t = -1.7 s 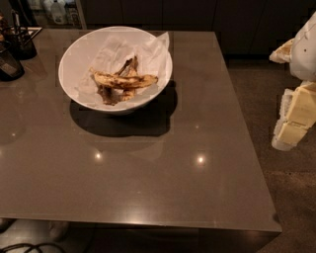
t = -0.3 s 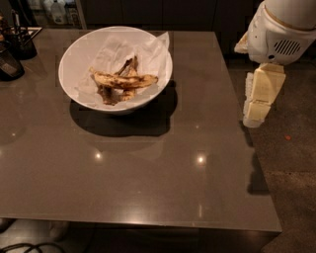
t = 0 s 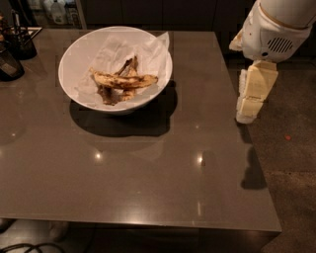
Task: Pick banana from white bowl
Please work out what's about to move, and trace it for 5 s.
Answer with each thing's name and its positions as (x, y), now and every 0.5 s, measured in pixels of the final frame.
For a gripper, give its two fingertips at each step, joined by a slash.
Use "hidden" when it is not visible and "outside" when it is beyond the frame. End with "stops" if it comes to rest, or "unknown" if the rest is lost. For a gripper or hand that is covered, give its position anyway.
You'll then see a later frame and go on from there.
robot gripper: (244, 121)/(231, 48) (218, 97)/(204, 32) (201, 86)/(186, 26) (187, 83)/(172, 25) (173, 79)/(159, 23) (156, 79)/(148, 28) (143, 78)/(140, 32) (137, 81)/(137, 38) (134, 90)/(134, 49) (133, 98)/(133, 60) (134, 100)/(134, 68)

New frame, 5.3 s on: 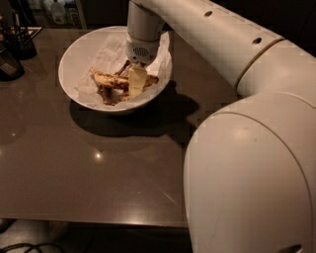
browned banana: (124, 82) (126, 82) (127, 82) (131, 80) (133, 79) (132, 77) (128, 74) (125, 71) (121, 69) (115, 71) (112, 71)
robot gripper: (135, 99)/(134, 74) (136, 94)/(136, 81) (137, 92)/(137, 81) (142, 89)/(140, 78) (144, 86)/(141, 75) (143, 84)/(140, 73) (141, 80)/(137, 68) (139, 78)/(134, 64) (132, 77)/(127, 63) (126, 79)/(121, 64) (122, 79)/(119, 63)

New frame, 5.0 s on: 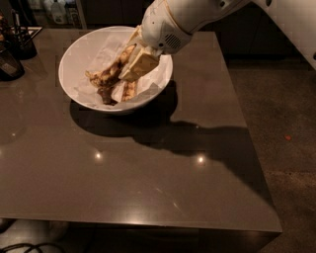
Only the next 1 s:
browned banana: (112, 71) (106, 80) (96, 89)
robot gripper: (122, 79)/(119, 63) (115, 89)/(112, 71) (103, 103)/(101, 82)

